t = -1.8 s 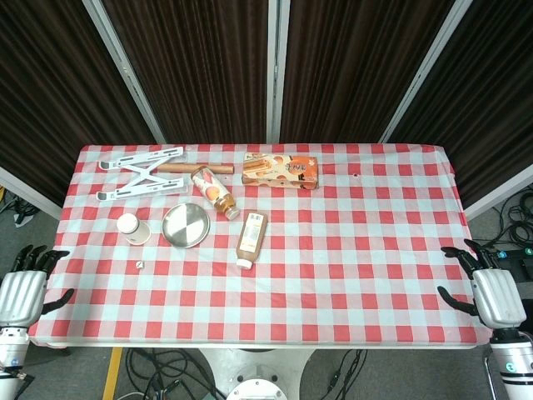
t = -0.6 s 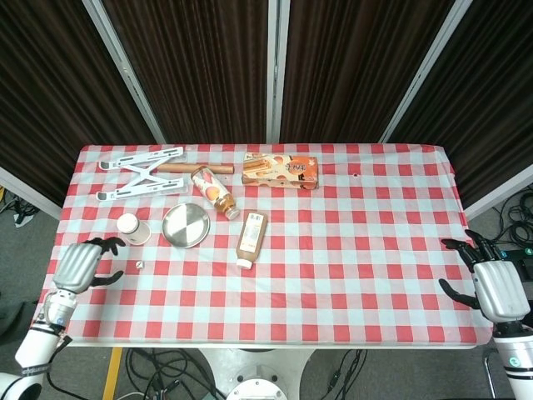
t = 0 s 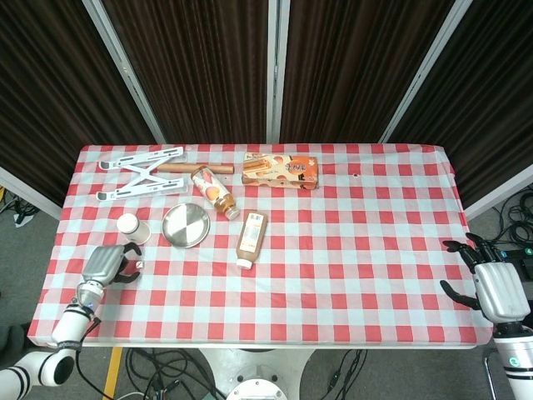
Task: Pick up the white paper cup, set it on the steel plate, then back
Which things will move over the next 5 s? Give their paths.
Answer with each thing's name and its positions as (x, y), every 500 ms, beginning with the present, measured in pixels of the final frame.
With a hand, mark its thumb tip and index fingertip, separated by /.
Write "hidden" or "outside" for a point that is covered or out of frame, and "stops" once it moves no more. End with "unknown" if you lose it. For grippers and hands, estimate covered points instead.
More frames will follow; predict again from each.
white paper cup: (134, 229) (134, 229) (134, 229) (134, 229) (134, 229) (134, 229) (134, 229) (134, 229) (135, 231) (149, 225) (170, 224)
small white die: (140, 265) (140, 265) (147, 264) (173, 239) (174, 231) (172, 230) (172, 230) (172, 230) (172, 230) (172, 230) hidden
left robot hand: (139, 273)/(141, 254) (140, 271)/(140, 259) (147, 268)/(147, 260) (172, 243)/(173, 234) (178, 236)/(180, 216) (148, 236)/(147, 212) (122, 241)/(113, 214) (132, 242)/(121, 212) (140, 238)/(132, 213) (153, 232)/(147, 210) (173, 231)/(169, 209)
right robot hand: (441, 281)/(443, 242) (440, 281)/(442, 243) (440, 282)/(442, 243) (445, 283)/(447, 244) (447, 284)/(450, 245) stops

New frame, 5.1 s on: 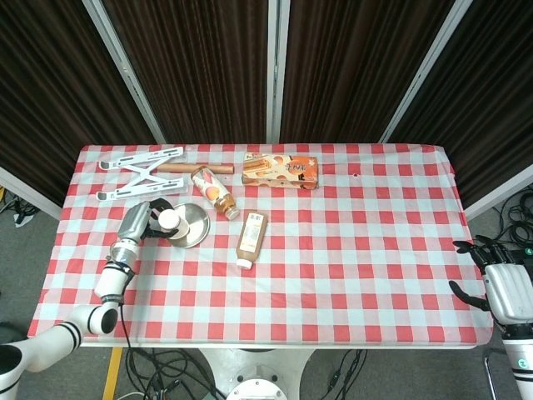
white paper cup: (174, 224) (183, 223) (186, 223) (184, 222) (181, 222) (176, 220) (176, 220) (182, 223) (186, 223) (179, 217) (142, 231)
left robot hand: (177, 231)/(173, 209) (188, 230)/(184, 209) (193, 230)/(189, 209) (191, 229)/(187, 208) (188, 229)/(183, 208) (181, 227)/(176, 206) (181, 226)/(176, 206) (188, 229)/(184, 208) (194, 233)/(192, 212) (182, 224)/(178, 204) (146, 238)/(140, 217)

